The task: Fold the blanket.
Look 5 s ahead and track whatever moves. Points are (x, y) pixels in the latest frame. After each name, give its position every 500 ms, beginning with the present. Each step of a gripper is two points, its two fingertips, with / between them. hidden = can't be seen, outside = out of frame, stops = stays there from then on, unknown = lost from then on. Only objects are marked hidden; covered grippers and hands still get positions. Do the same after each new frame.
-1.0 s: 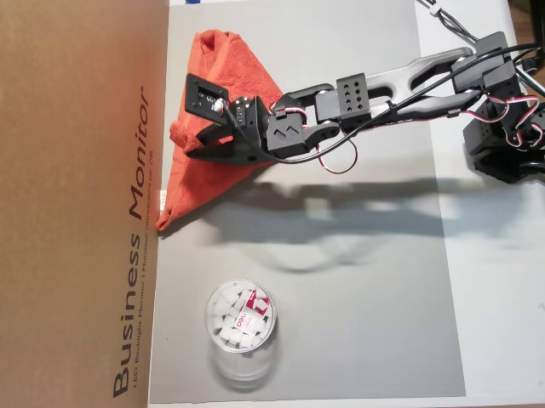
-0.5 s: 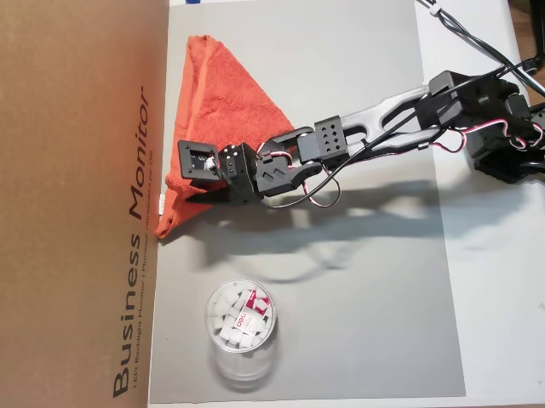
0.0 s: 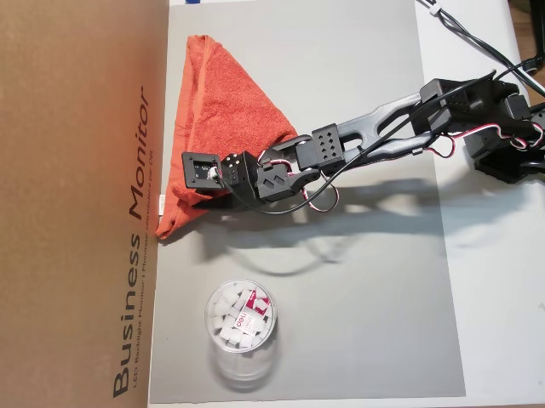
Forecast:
gripper: (190, 204)/(189, 203) (190, 211)/(187, 190) (185, 217)/(182, 193) (173, 226)/(169, 200) (183, 197)/(182, 193) (218, 158)/(218, 158) (249, 108)/(249, 108) (272, 87)/(272, 87) (297, 81)/(297, 81) (328, 72)/(328, 72) (355, 73)/(355, 73)

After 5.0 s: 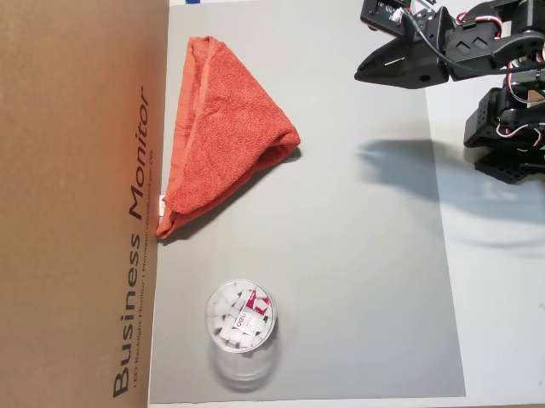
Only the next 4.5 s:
gripper: (355, 73)/(355, 73) (365, 85)/(365, 85) (372, 101)/(372, 101) (372, 112)/(372, 112) (371, 123)/(371, 123) (371, 127)/(371, 127) (383, 135)/(383, 135) (399, 142)/(399, 142) (401, 143)/(401, 143) (402, 151)/(402, 151)

